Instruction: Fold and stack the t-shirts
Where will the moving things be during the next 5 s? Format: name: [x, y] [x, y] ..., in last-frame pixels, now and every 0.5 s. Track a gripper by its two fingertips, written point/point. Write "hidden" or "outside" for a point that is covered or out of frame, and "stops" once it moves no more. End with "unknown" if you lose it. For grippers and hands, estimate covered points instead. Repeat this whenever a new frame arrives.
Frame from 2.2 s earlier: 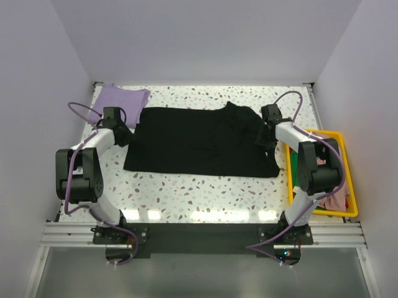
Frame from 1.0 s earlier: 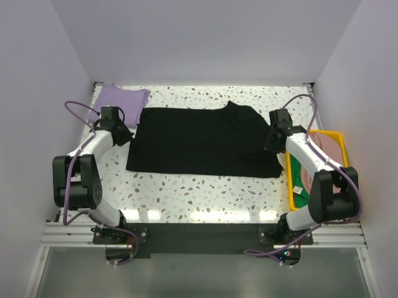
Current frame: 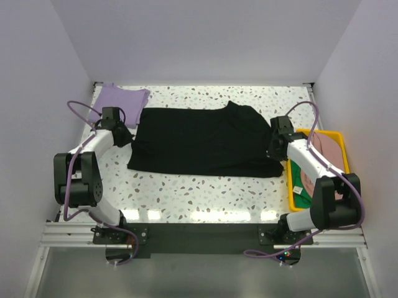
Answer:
black t-shirt: [204, 142] [204, 142] [204, 142] [204, 142] [204, 142] [203, 145] [200, 152] stops
robot's left gripper: [131, 141]/[131, 141] [126, 136]/[126, 136] [130, 145]/[130, 145] [123, 145]/[133, 138] [145, 155]/[148, 153] [144, 164]/[145, 163] [137, 172]/[140, 169] [143, 151]/[149, 148] [146, 153]/[153, 151] stops
robot's right gripper: [275, 158]/[275, 158] [278, 154]/[278, 154] [274, 160]/[274, 160] [270, 155]/[282, 160] [240, 162]/[253, 164] [239, 172]/[251, 174] [240, 184]/[251, 187] [224, 152]/[232, 153] [218, 161]/[227, 161] [221, 162]/[223, 162] [224, 153]/[224, 153]

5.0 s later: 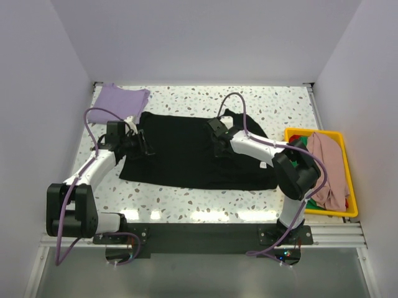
robot's right gripper: [224, 154]/[224, 154] [222, 147]/[222, 147] [217, 152]/[228, 150] [244, 145]/[253, 146] [244, 150]/[251, 151] [247, 149]/[247, 149] [247, 139]/[247, 139] [246, 134]/[246, 134] [239, 133]/[239, 133] [240, 135]/[246, 135] [221, 138]/[230, 137]

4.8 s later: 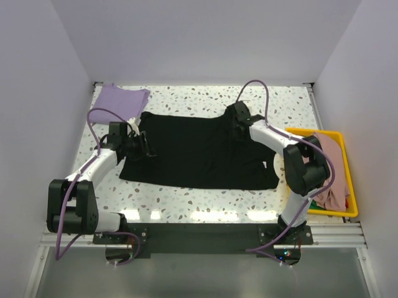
black t-shirt: [200, 152] [200, 152] [200, 152] [200, 151] [200, 151] [200, 152] [201, 158] [203, 165] stops
robot's left gripper: [149, 156]/[156, 153] [149, 156]/[156, 153] [149, 156]/[156, 153] [149, 156]/[155, 153] [144, 158]/[150, 153] [140, 168]/[145, 163] [135, 180]/[139, 174] [128, 141]/[135, 132] [137, 122]/[144, 118] [140, 127]/[147, 123] [143, 125]/[143, 125]
robot's right gripper: [236, 137]/[245, 137] [211, 147]/[218, 146] [214, 149]/[214, 149] [209, 145]/[209, 145] [214, 151]/[226, 150] [239, 162]/[250, 165] [245, 170]/[256, 176] [240, 141]/[252, 146] [227, 114]/[239, 116] [235, 112]/[246, 115] [237, 120]/[249, 123]

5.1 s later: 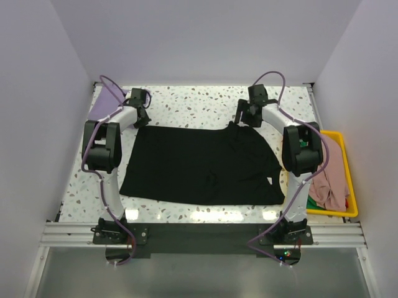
black t-shirt: [203, 165] [203, 165] [203, 165] [203, 165] [203, 164] [204, 163] [203, 167] [201, 173] [201, 176] stops
robot's left gripper: [143, 125]/[143, 125] [144, 124]/[144, 124] [144, 124]/[144, 124] [144, 124]/[144, 124] [144, 124]/[144, 124] [142, 124]/[142, 124] [140, 122]/[140, 122] [135, 138]/[135, 138] [132, 154]/[136, 150] [135, 149]/[140, 145] [138, 153]/[142, 150]
robot's right gripper: [236, 122]/[249, 125] [239, 128]/[250, 130] [245, 123]/[256, 126] [241, 129]/[251, 132] [244, 131]/[244, 131] [250, 122]/[250, 122] [256, 137]/[256, 137] [258, 154]/[258, 154] [251, 161]/[259, 165] [241, 149]/[253, 152] [238, 151]/[242, 152]

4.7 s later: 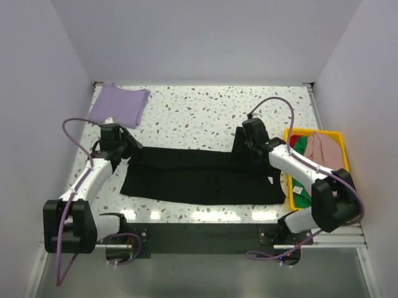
robot's left gripper: [136, 149]/[141, 145] [139, 161]/[142, 158] [139, 164]/[142, 161] [147, 151]/[154, 146] [201, 162]/[208, 163] [220, 187]/[227, 189] [226, 188]/[232, 190] [227, 186]/[227, 186] [225, 182]/[225, 182] [218, 185]/[222, 186] [202, 159]/[205, 159]
robot's right gripper: [234, 148]/[246, 150] [241, 157]/[241, 157] [236, 177]/[236, 177] [235, 169]/[243, 170] [248, 177]/[256, 178] [249, 179]/[257, 180] [249, 178]/[257, 180] [250, 179]/[258, 181] [251, 180]/[261, 182] [259, 174]/[269, 178] [262, 161]/[272, 166]

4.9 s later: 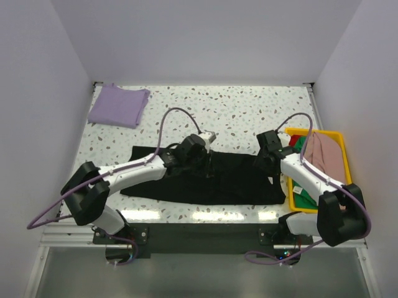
black t-shirt: [203, 176] [203, 176] [203, 176] [203, 176] [203, 176] [203, 176] [203, 175] [205, 164] [208, 149] stops
robot's left gripper: [211, 172]/[214, 173] [186, 148]/[189, 148] [178, 149]/[180, 149] [175, 151]/[177, 150] [175, 151]/[179, 149] [165, 145]/[169, 143] [165, 179]/[166, 179] [173, 174]/[174, 174] [207, 170]/[212, 167] [194, 152]/[196, 152] [181, 172]/[182, 172]
robot's right gripper: [260, 165]/[269, 169] [268, 152]/[277, 158] [269, 151]/[271, 153] [277, 152]/[277, 152] [276, 159]/[282, 163] [261, 152]/[273, 159] [245, 176]/[253, 179] [235, 136]/[243, 138] [217, 106]/[233, 107] [226, 96]/[241, 98] [233, 121]/[240, 122]

